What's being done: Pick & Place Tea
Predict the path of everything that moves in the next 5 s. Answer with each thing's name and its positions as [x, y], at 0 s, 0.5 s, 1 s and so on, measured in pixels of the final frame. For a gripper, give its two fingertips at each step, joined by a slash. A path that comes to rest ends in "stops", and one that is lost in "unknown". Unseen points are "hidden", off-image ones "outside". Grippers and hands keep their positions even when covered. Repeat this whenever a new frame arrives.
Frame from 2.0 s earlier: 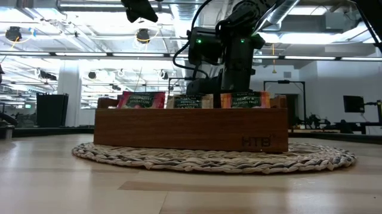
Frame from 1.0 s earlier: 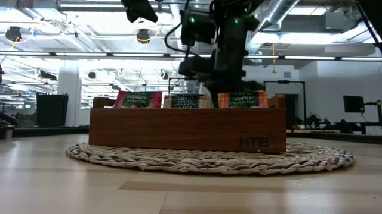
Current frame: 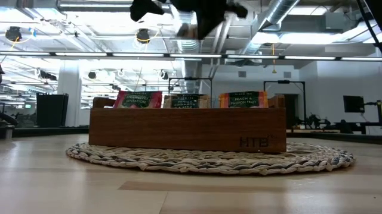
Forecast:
beige vanilla cinnamon tea packet: [190, 32] [184, 1] hidden hidden hidden hidden hidden [186, 51] [183, 65] [177, 78] [177, 79]
robot's left gripper: [164, 12]/[166, 1] outside outside outside outside outside outside [169, 39]/[169, 39] [175, 54]/[175, 54] [166, 72]/[166, 72] [166, 71]/[166, 71]
robot's right gripper: [200, 41]/[200, 41] [196, 9]/[196, 9] outside outside outside outside outside outside outside stops

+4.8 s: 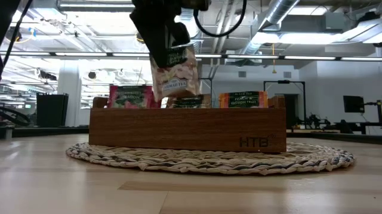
beige vanilla cinnamon tea packet: [175, 74] [180, 87] [183, 95] [186, 103] [189, 111] [191, 116] stops
robot's left gripper: [160, 67]/[160, 67] [164, 82]/[164, 82] [169, 86]/[169, 86] [172, 85]/[172, 85] [176, 87]/[171, 83] [194, 72]/[191, 72] [197, 70]/[196, 68] [195, 89]/[203, 85] [191, 117]/[200, 115] [193, 129]/[202, 127] [193, 129]/[203, 126]

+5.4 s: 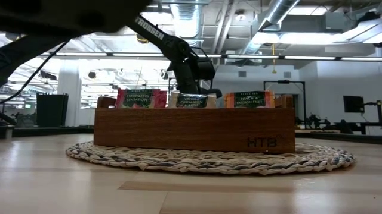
robot's left gripper: [194, 128]/[205, 125] [199, 88]/[204, 85] [178, 5]/[178, 5] outside outside outside outside [155, 31]/[160, 23] [170, 87]/[180, 79] [184, 106]/[195, 100] [186, 127]/[197, 123]
robot's right gripper: outside outside outside [209, 11]/[214, 14] [191, 63]/[200, 69] [198, 108]/[207, 112] [200, 85]/[206, 91] [206, 19]/[212, 27] outside/[215, 6] outside outside

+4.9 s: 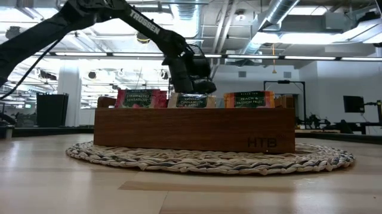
robot's left gripper: [186, 124]/[198, 120] [187, 131]/[199, 128] [191, 130]/[198, 127] [181, 120]/[181, 120] [189, 78]/[189, 78] [170, 17]/[170, 17] outside outside outside outside outside
robot's right gripper: outside outside outside outside [219, 9]/[224, 14] [210, 32]/[212, 33] [197, 90]/[197, 90] [198, 116]/[198, 116] [190, 92]/[190, 92] [193, 93]/[193, 93] [200, 113]/[200, 113]

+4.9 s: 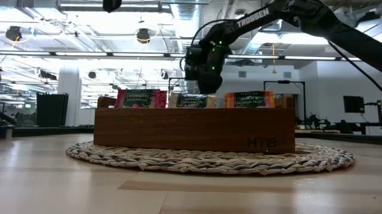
robot's left gripper: outside outside [141, 1]/[141, 1] [155, 30]/[155, 30] [179, 75]/[179, 75] [201, 99]/[201, 99] [197, 125]/[197, 125] [199, 125]/[199, 125] [200, 122]/[200, 122] [186, 133]/[186, 133] [182, 129]/[182, 129]
robot's right gripper: [199, 109]/[199, 109] [196, 118]/[196, 118] [190, 98]/[190, 98] [198, 53]/[198, 53] [204, 16]/[204, 16] [204, 13]/[204, 13] [206, 1]/[206, 1] outside outside stops

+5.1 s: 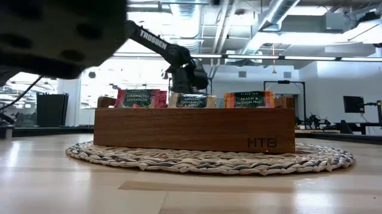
robot's left gripper: [185, 127]/[185, 127] [195, 125]/[195, 125] [189, 130]/[189, 130] [191, 128]/[191, 128] [182, 131]/[182, 131] [194, 128]/[194, 128] [184, 132]/[184, 132] [183, 91]/[183, 91] [170, 9]/[170, 9] outside outside
robot's right gripper: outside outside outside outside outside outside outside [213, 1]/[213, 1] [208, 26]/[208, 26] [203, 54]/[203, 54] [194, 105]/[194, 105]

